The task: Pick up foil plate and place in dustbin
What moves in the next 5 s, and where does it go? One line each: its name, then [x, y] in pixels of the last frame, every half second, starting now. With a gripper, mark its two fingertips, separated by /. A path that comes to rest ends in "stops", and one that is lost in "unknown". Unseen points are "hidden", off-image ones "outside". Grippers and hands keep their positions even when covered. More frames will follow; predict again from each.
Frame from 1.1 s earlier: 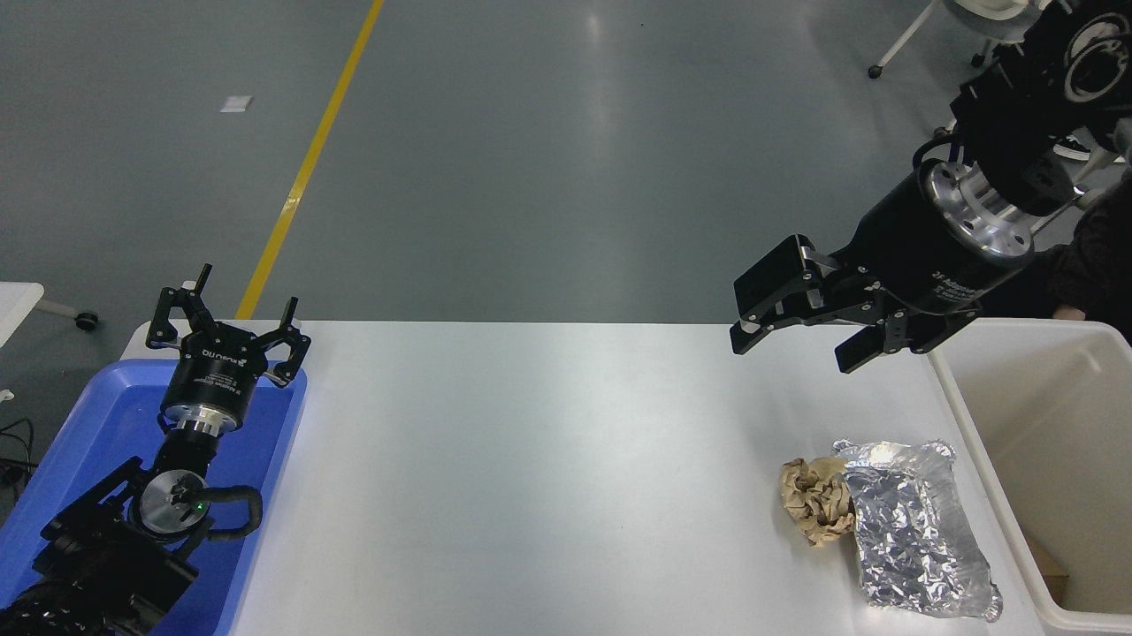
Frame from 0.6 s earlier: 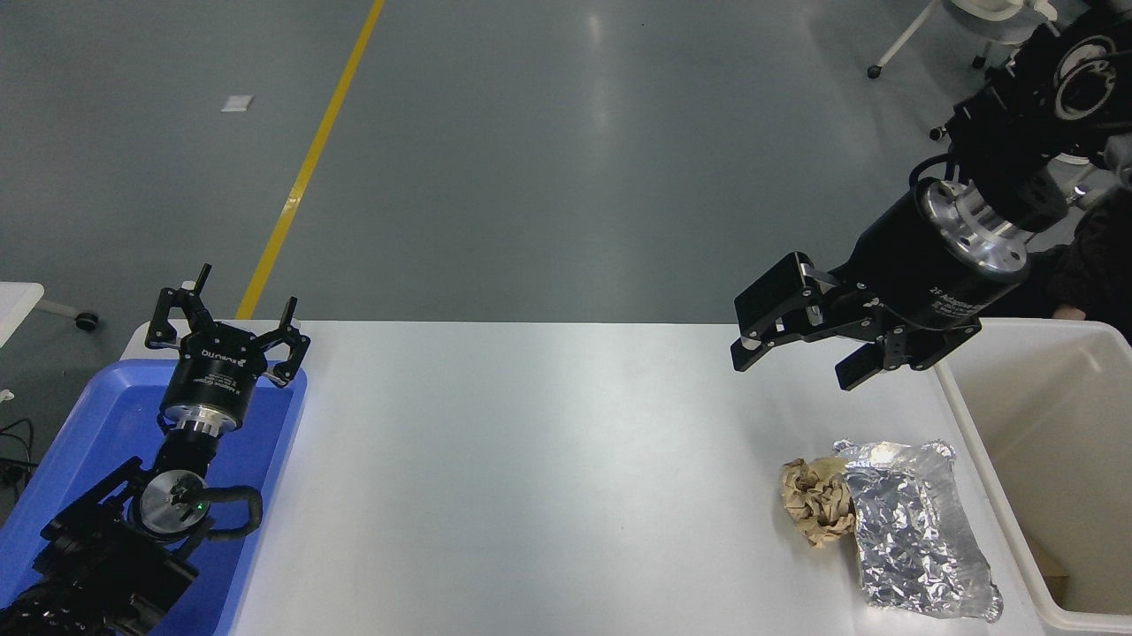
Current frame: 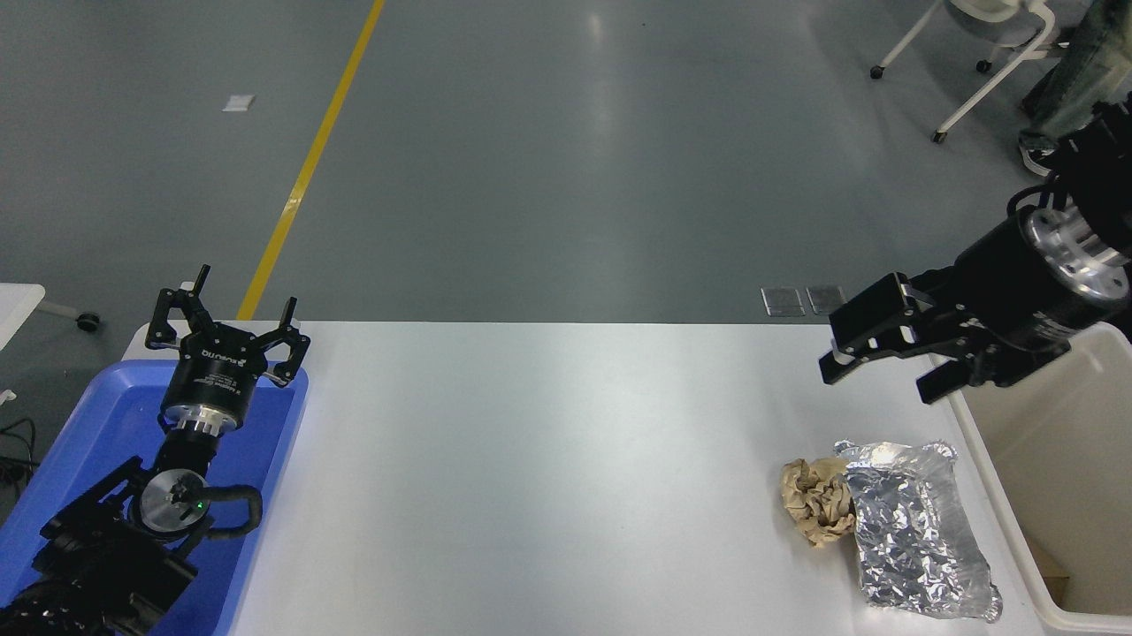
crinkled silver foil plate: [916, 530] [916, 530] [916, 530] [916, 530] [919, 528] [926, 524] [968, 459] [1027, 358] [1066, 321] [1113, 333] [1069, 429]
robot's right gripper: [843, 381]/[935, 399] [948, 454]/[1035, 472] [942, 517]/[1019, 533] [941, 526]/[1017, 539] [962, 518]/[962, 518] [965, 512]/[965, 512] [1017, 435]/[1017, 435] [1095, 306]/[1095, 306] outside outside outside

